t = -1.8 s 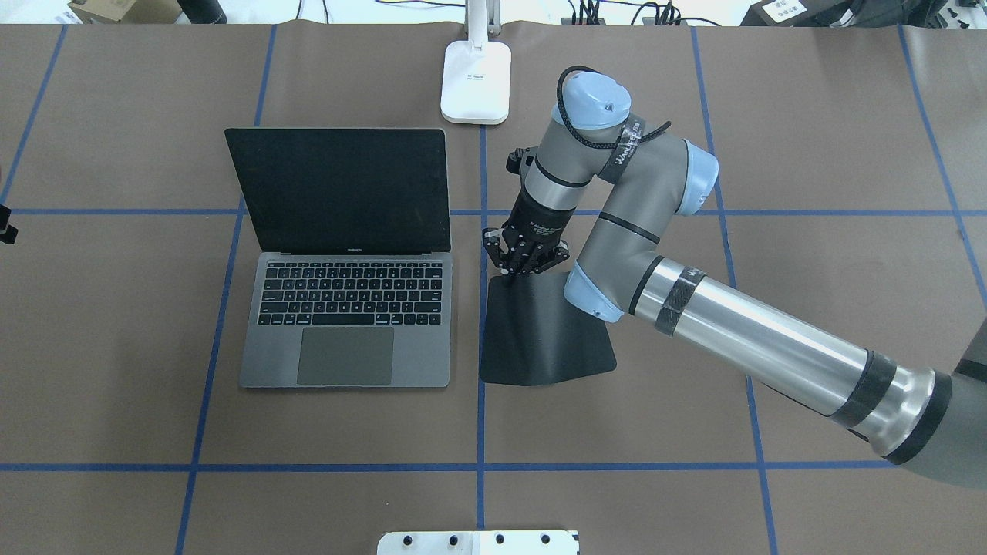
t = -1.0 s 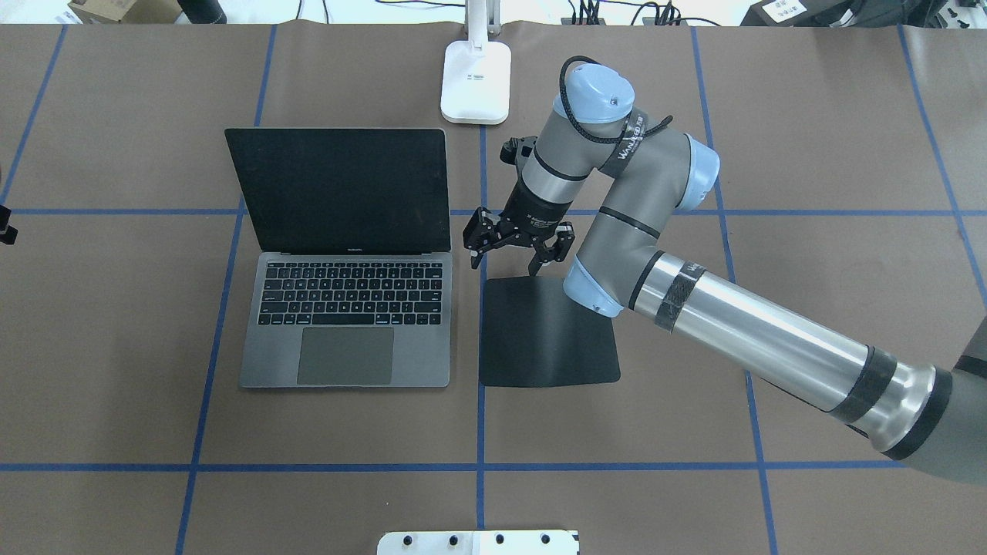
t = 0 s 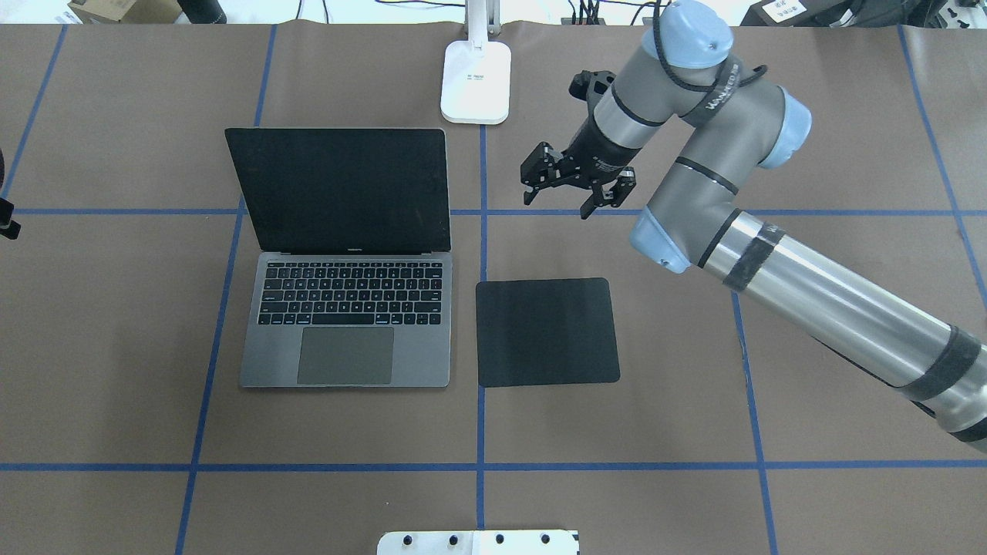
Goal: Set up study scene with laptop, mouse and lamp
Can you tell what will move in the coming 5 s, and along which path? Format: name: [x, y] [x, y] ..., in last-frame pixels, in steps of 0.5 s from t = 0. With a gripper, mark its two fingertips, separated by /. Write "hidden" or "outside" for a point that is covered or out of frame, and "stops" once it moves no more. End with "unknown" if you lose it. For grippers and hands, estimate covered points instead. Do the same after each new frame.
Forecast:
robot's left gripper: outside/[12, 232] outside outside outside outside outside outside outside outside outside outside
robot's right gripper: [531, 199]/[583, 212] [602, 161]/[654, 181] [675, 153]/[729, 170] [778, 168]/[836, 176] [871, 190]/[939, 186] [896, 213]/[965, 206] [903, 222]/[972, 215] stops

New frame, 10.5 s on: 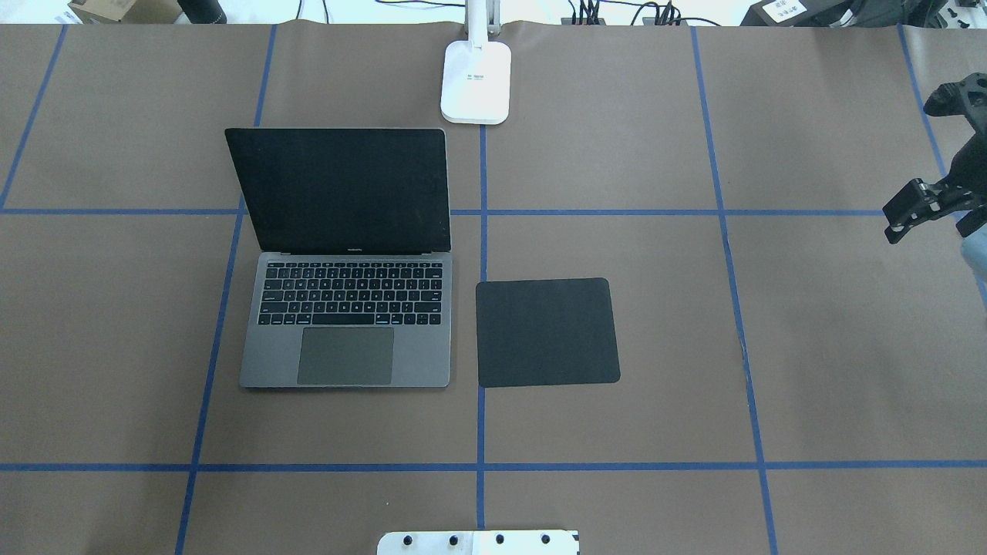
white computer mouse: hidden [168, 518] [251, 467] [355, 411] [455, 361] [510, 336] [530, 326] stops
robot's left gripper: outside outside/[144, 551] [228, 484]/[274, 472] [345, 422]/[391, 411] [436, 373]/[479, 365] [486, 348]/[525, 342] [510, 334]/[548, 330] [513, 330]/[550, 329] [513, 340]/[550, 339] [510, 335]/[566, 333] [462, 318]/[523, 314]
robot's right gripper: [891, 239]/[957, 232] [888, 240]/[954, 234] [887, 241]/[950, 235] [890, 243]/[953, 237] [891, 242]/[954, 236] [892, 240]/[956, 235] [893, 238]/[957, 232] [893, 233]/[957, 228] [892, 232]/[956, 227] [898, 226]/[963, 221] [916, 208]/[982, 205]

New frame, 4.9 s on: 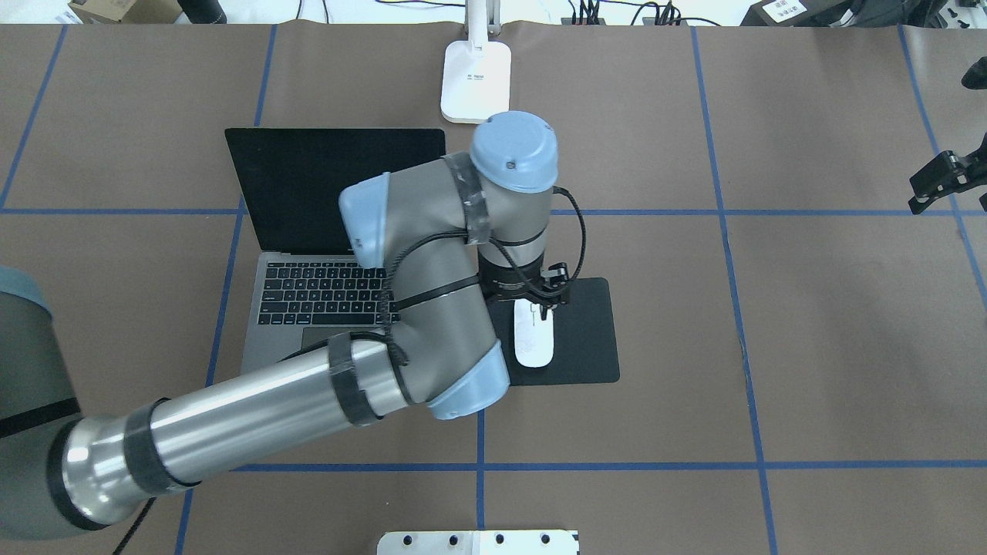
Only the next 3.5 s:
robot's left gripper: [474, 318]/[536, 315] [343, 325]/[407, 326] [185, 276]/[250, 283] outside/[10, 223] outside outside outside outside
robot's right gripper: [915, 210]/[981, 206] [931, 194]/outside [979, 191]/outside outside outside outside outside outside

